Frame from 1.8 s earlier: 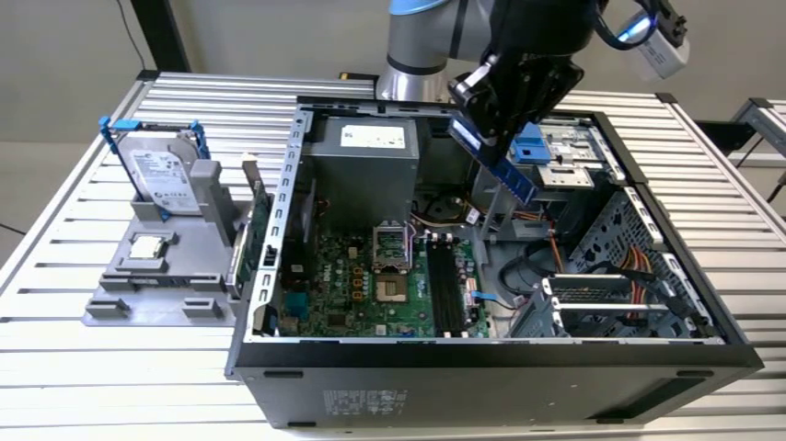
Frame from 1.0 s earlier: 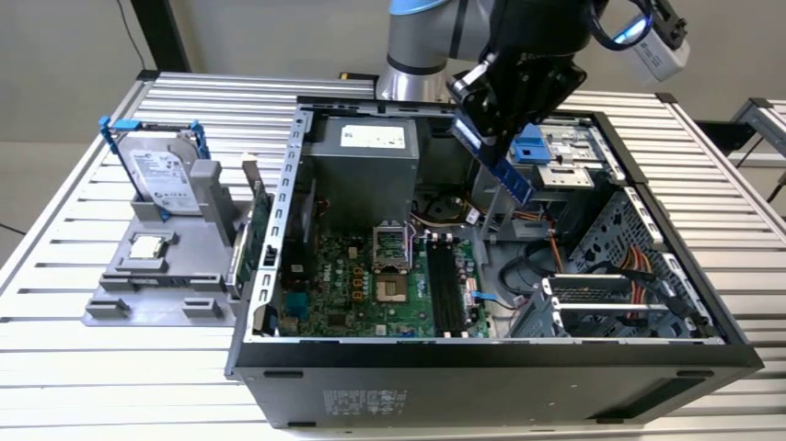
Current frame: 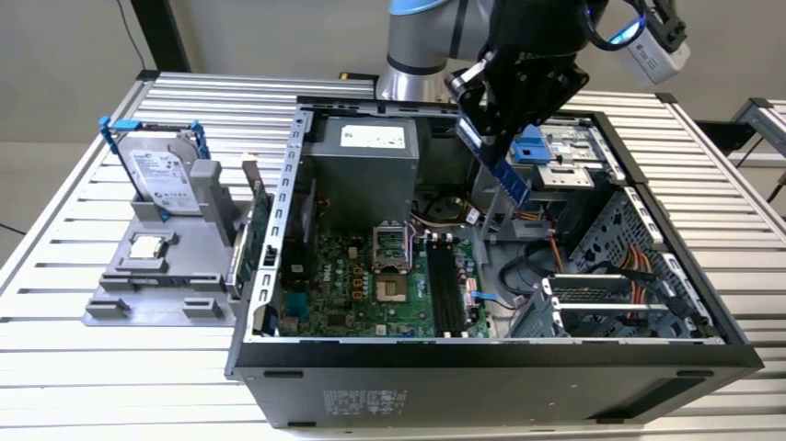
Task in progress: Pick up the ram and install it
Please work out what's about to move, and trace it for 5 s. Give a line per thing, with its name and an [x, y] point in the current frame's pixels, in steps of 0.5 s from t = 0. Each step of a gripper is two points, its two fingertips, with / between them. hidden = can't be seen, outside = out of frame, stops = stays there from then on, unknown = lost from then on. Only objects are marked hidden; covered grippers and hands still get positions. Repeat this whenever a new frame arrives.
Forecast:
blue RAM stick: [491, 159] [491, 159] [491, 160] [492, 161] [492, 162] [492, 163] [493, 164] [493, 167] [492, 169] stops

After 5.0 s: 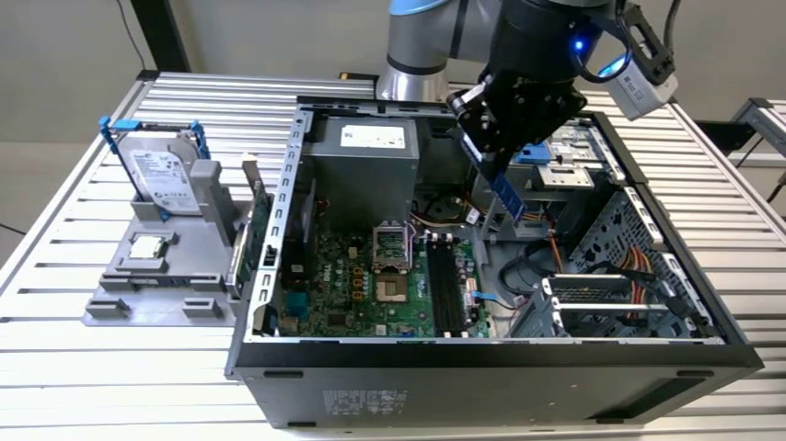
blue RAM stick: [491, 175] [491, 178] [490, 180] [489, 183] [489, 185] [488, 187] [488, 189] [488, 192] [488, 194] stops
gripper: [491, 173]/[491, 173] [490, 175]/[490, 175] [490, 177]/[490, 177] [490, 180]/[490, 180] [490, 182]/[490, 182] [489, 185]/[489, 185] [489, 187]/[489, 187] [488, 189]/[488, 189] [488, 191]/[488, 191] stops

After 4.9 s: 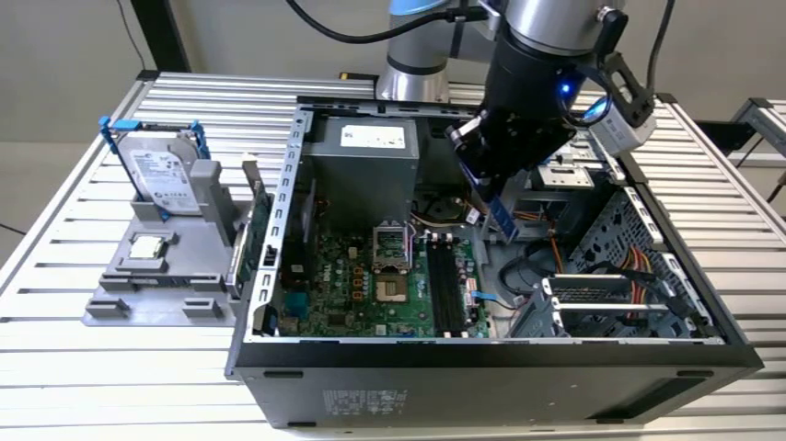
blue RAM stick: [486, 198] [486, 200] [486, 203] [485, 205] [485, 206] [484, 208] [484, 209] [483, 211] stops
gripper: [487, 196]/[487, 196] [486, 198]/[486, 198] [486, 199]/[486, 199] [485, 202]/[485, 202] [484, 204]/[484, 204] [483, 206]/[483, 206] [483, 207]/[483, 207] [483, 208]/[483, 208] [482, 211]/[482, 211] stops

